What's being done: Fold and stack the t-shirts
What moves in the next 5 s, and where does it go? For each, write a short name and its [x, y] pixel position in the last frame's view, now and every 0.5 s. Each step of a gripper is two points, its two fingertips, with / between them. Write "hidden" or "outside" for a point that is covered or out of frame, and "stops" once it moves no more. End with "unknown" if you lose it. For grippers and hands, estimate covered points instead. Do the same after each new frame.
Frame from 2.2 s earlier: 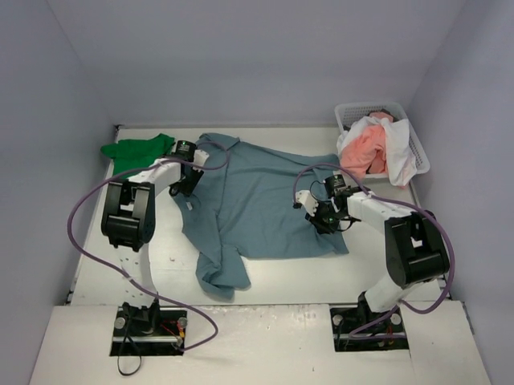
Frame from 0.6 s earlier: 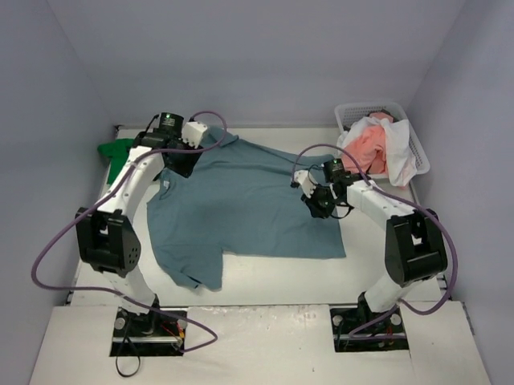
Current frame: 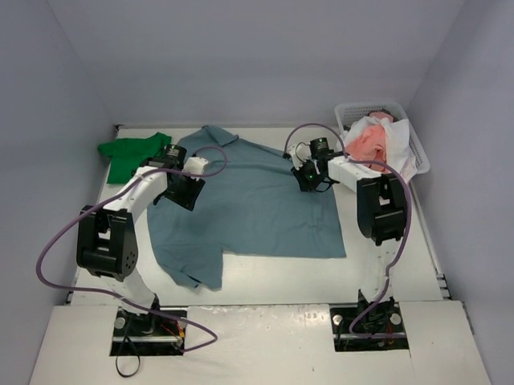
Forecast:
robot's left gripper: [184, 206]/[191, 210] [184, 205]/[192, 209] [185, 207]/[192, 210] [184, 206]/[192, 210] [184, 206]/[192, 210] [185, 207]/[192, 211] [185, 209]/[192, 212] [184, 208]/[192, 212] [184, 208]/[192, 212] [183, 210]/[190, 214] [179, 226]/[185, 233]
robot's right gripper: [301, 192]/[301, 192] [309, 212]/[313, 207] [308, 178]/[312, 174] [315, 190]/[320, 186] [323, 187]/[328, 183] [331, 184]/[337, 180] [331, 178]/[336, 174] [331, 179]/[333, 177] [331, 174]/[331, 174] [325, 180]/[330, 177] [322, 202]/[327, 196]

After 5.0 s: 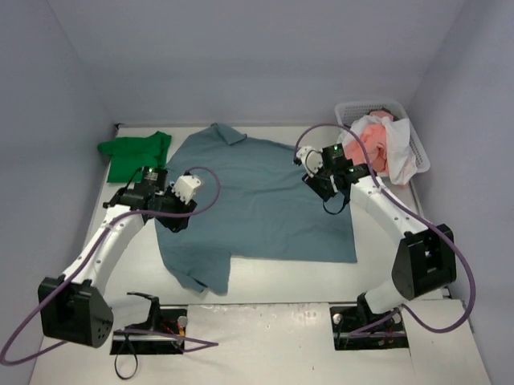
robot's left gripper: [179, 222]/[186, 228] [178, 254]/[181, 263] [184, 266]/[185, 276] [187, 266]/[188, 277] [188, 267]/[189, 279] [196, 272]/[195, 284] [198, 286]/[195, 297] [203, 287]/[201, 299] [202, 292]/[202, 293] [207, 275]/[207, 275] [212, 235]/[212, 235]
robot's right gripper: [322, 195]/[327, 189] [325, 232]/[329, 224] [336, 253]/[340, 242] [343, 256]/[348, 242] [345, 253]/[349, 238] [337, 248]/[341, 233] [334, 244]/[338, 229] [332, 241]/[337, 226] [331, 237]/[336, 222] [336, 246]/[338, 230] [336, 261]/[336, 244]

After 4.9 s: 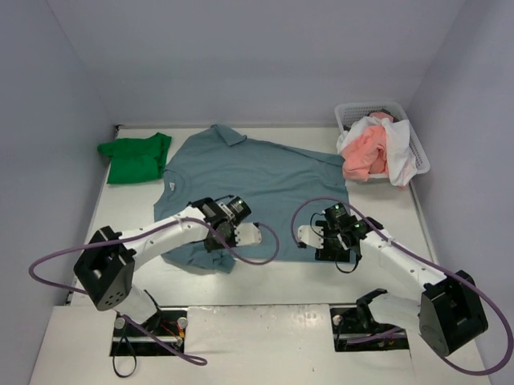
blue-grey t-shirt: [248, 203] [249, 202] [250, 201] [249, 200] [248, 198] [247, 194] [247, 190] [247, 187] [247, 182] stops
robot's left gripper: [211, 245]/[211, 245] [214, 224]/[214, 224] [213, 226]/[213, 226] [208, 225]/[208, 225] [200, 219]/[200, 219] [185, 203]/[185, 203] [182, 191]/[182, 191] [178, 177]/[178, 177] [180, 159]/[180, 159] [180, 157]/[180, 157] [178, 155]/[186, 162]
robot's right gripper: [337, 255]/[337, 238] [332, 264]/[331, 247] [332, 264]/[330, 256] [329, 259]/[329, 259] [321, 237]/[321, 237] [329, 222]/[329, 222] [326, 222]/[326, 222] [325, 209]/[325, 209] [329, 197]/[329, 197] [326, 182]/[326, 182] [322, 196]/[324, 188]

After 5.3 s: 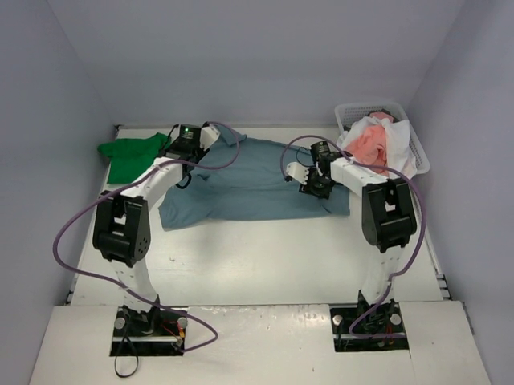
robot's left gripper: [176, 153]/[184, 160] [177, 171]/[186, 177] [184, 164]/[193, 170] [201, 141]/[209, 147] [205, 146]/[212, 152] [205, 146]/[212, 152] [205, 145]/[212, 151] [205, 144]/[212, 150] [206, 144]/[213, 151] [210, 141]/[217, 147] [227, 141]/[234, 147]
robot's right gripper: [320, 197]/[322, 190] [312, 199]/[313, 195] [305, 184]/[308, 176] [312, 160]/[317, 153] [323, 158]/[329, 151] [330, 157]/[335, 151] [332, 159]/[335, 155] stops

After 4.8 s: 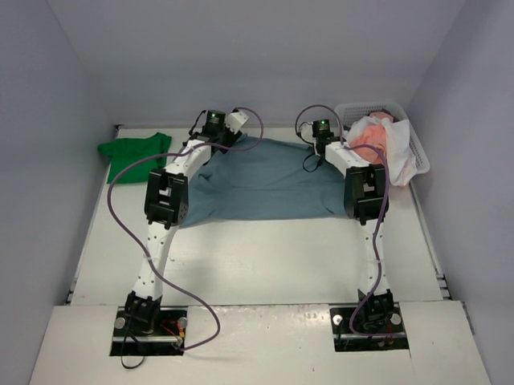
blue-grey t-shirt: [251, 180] [251, 179] [252, 179] [252, 179] [252, 179] [251, 180] [251, 181] [250, 182] [248, 181] [248, 185] [246, 189]
robot's left gripper: [220, 137]/[228, 143] [229, 140]/[236, 146] [229, 138]/[236, 144] [231, 139]/[232, 139] [230, 142]/[230, 142] [216, 126]/[216, 126] [212, 130]/[212, 130] [211, 129]/[211, 129] [207, 124]/[207, 124] [199, 135]/[199, 135] [192, 162]/[192, 163]
robot's right gripper: [333, 156]/[333, 156] [333, 157]/[333, 157] [332, 158]/[332, 158] [332, 158]/[332, 158] [331, 160]/[331, 160] [327, 165]/[327, 165] [324, 168]/[324, 168] [324, 154]/[324, 154] [326, 147]/[326, 147] [322, 153]/[322, 153] [327, 165]/[327, 165]

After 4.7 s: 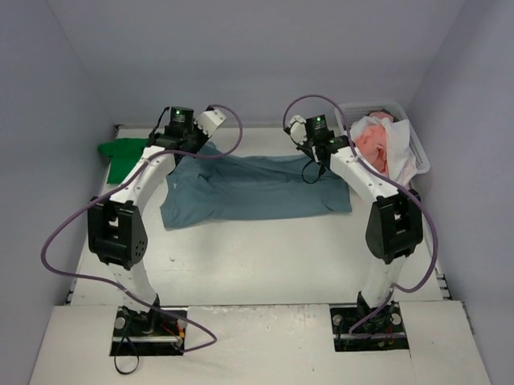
blue-grey t-shirt: [248, 187] [244, 191] [241, 194] [240, 195] stops
robot's left gripper: [197, 145]/[197, 145] [189, 163]/[190, 164] [188, 179]/[190, 182] [189, 187]/[191, 189] [196, 195]/[198, 197] [192, 181]/[197, 184] [193, 174]/[199, 177] [194, 179]/[200, 181] [198, 181]/[198, 181] [191, 165]/[191, 165] [180, 186]/[180, 186]
robot's right gripper: [323, 154]/[323, 154] [327, 176]/[327, 176] [324, 196]/[325, 196] [324, 198]/[326, 191] [310, 200]/[312, 195] [310, 206]/[312, 201] stops

